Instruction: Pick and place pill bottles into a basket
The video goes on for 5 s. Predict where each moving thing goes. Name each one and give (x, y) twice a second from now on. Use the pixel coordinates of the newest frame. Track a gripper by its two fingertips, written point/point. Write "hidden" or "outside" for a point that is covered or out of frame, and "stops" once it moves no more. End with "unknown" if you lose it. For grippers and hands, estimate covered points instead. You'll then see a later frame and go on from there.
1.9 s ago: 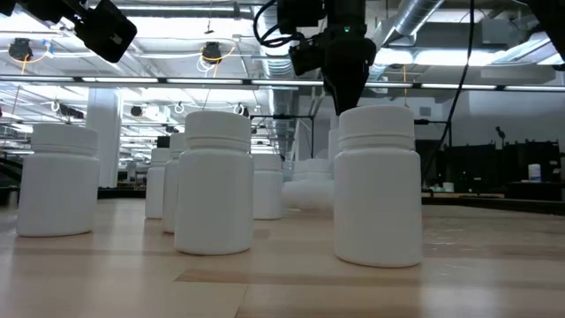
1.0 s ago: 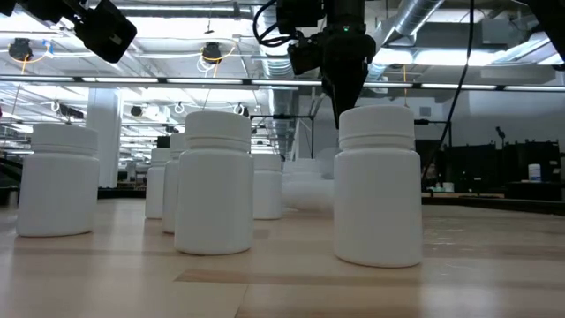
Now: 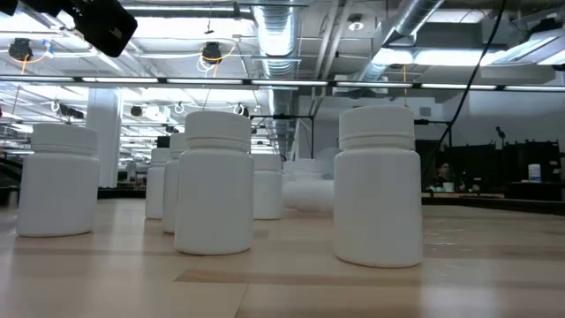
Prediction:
white pill bottle: (377, 186) (377, 186) (377, 186) (377, 186) (377, 186) (377, 186) (376, 186) (375, 185) (373, 185) (328, 138) (290, 88)
robot's left gripper: (116, 5)/outside (116, 8)/outside (120, 15)/outside (121, 16)/outside stops
robot's right gripper: outside outside outside/(346, 52) (391, 70)/(357, 111) (392, 88)/(353, 122) (391, 87)/(349, 120) (404, 79)/(351, 115) (427, 176)/(365, 187) (393, 180)/(355, 185) (325, 128)/(313, 142) (295, 75)/(292, 88)

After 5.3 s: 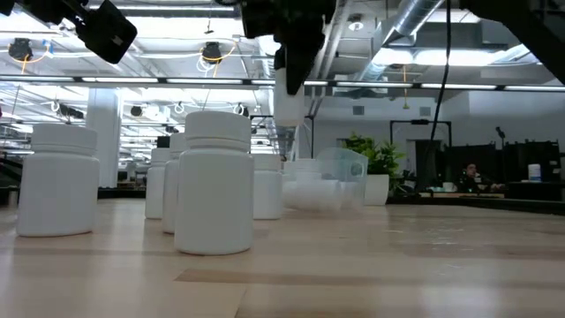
white pill bottle: (289, 96) (285, 114) (281, 131) (266, 141) (267, 158) hidden hidden hidden hidden hidden hidden
robot's left gripper: (124, 23)/outside (136, 33)/outside (143, 39)/(114, 4) (143, 40)/(116, 4) (143, 41)/(116, 5) (143, 41)/(116, 5) (143, 41)/(116, 4) (136, 36)/outside (126, 21)/outside (182, 15)/outside (109, 53)/(36, 3)
robot's right gripper: (292, 93)/(290, 101) (290, 111)/(285, 115) (281, 124)/(277, 125) (275, 138)/(271, 139) (272, 158)/(267, 159) (274, 160)/(268, 160) (281, 157)/(274, 155) (307, 87)/(309, 89) outside outside (436, 28)/(418, 53)

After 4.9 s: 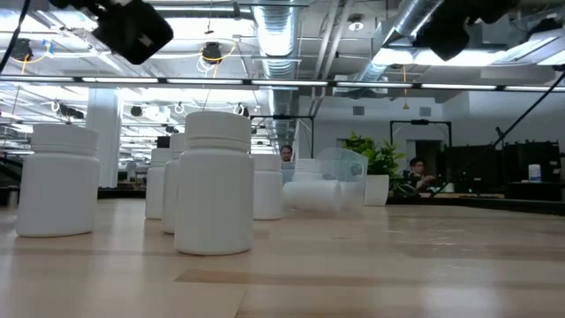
white pill bottle: (59, 180) (59, 180) (59, 180) (63, 180) (65, 180) (65, 180) (65, 180) (65, 180) (65, 180) (66, 180) (85, 157)
robot's left gripper: (123, 47)/outside (123, 71)/(49, 32) (84, 123)/outside (100, 132)/(17, 108) (109, 134)/(30, 117) (110, 134)/(32, 117) (107, 142)/(28, 126) (105, 152)/(25, 139) (109, 165)/(29, 156) (104, 165)/(35, 156) (98, 163)/(47, 157)
robot's right gripper: (431, 17)/(413, 43) (425, 50)/(410, 67) (442, 6)/(412, 29) (461, 10)/(422, 36) (455, 21)/(417, 46) (454, 22)/(416, 47) (454, 24)/(417, 49) (458, 29)/(421, 54) (460, 33)/(422, 57) stops

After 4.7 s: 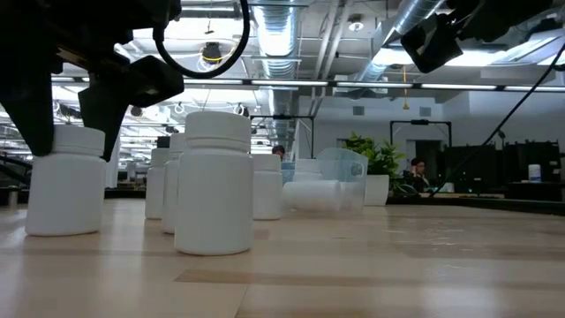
white pill bottle: (67, 180) (97, 141) (148, 106) (230, 79) (245, 94) (252, 95) (254, 108) (251, 118) (250, 134) (247, 146) (248, 147)
robot's left gripper: (97, 163)/(46, 157) (97, 153)/(52, 145) (176, 78)/(151, 68) (238, 71)/(225, 68) (252, 87)/(241, 84) (260, 86)/(249, 83) (261, 103)/(250, 99) (259, 113)/(247, 108) (260, 130)/(247, 126) (258, 138)/(246, 134) (260, 140)/(248, 135)
robot's right gripper: (463, 35)/(424, 59) (453, 41)/(417, 63) (437, 50)/(407, 69) (411, 60)/(389, 76) (417, 47)/(390, 65) (406, 56)/(383, 72) (408, 57)/(384, 73) stops

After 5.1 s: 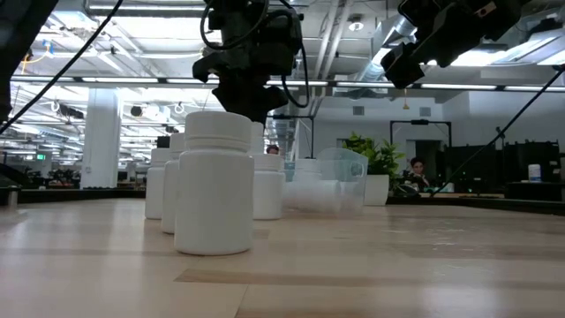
robot's left gripper: (260, 140)/(247, 135) (260, 140)/(247, 135) (244, 133)/(229, 126) (194, 102)/(170, 83) (194, 78)/(167, 51) (136, 71)/(101, 40) (127, 82)/(97, 69) (171, 84)/(145, 75) (183, 112)/(157, 98) (179, 127)/(151, 115) (193, 130)/(159, 119)
robot's right gripper: (410, 60)/(387, 76) (410, 60)/(387, 76) (410, 60)/(387, 76) (410, 60)/(387, 76) (414, 64)/(391, 80) (410, 62)/(389, 81) (397, 50)/(384, 76) (387, 64)/(379, 86) (400, 75)/(389, 94) stops

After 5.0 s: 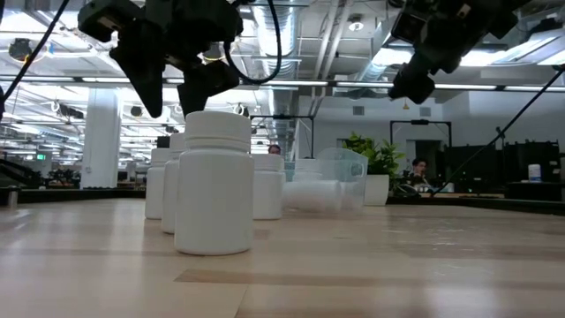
white pill bottle: (165, 184) (165, 184) (165, 184) (165, 184) (165, 184) (165, 184) (164, 184) (162, 182) (157, 179) (170, 155) (204, 122)
robot's left gripper: (193, 130)/(159, 119) (192, 143)/(157, 133) (186, 152)/(150, 141) (187, 151)/(151, 141) (184, 155)/(147, 145) (185, 164)/(148, 155) (182, 170)/(145, 162) (178, 175)/(155, 170) (173, 174)/(151, 168) (179, 148)/(159, 141) (211, 117)/(194, 111)
robot's right gripper: (402, 76)/(390, 95) (406, 79)/(394, 99) (415, 73)/(397, 92) (434, 57)/(406, 77) stops

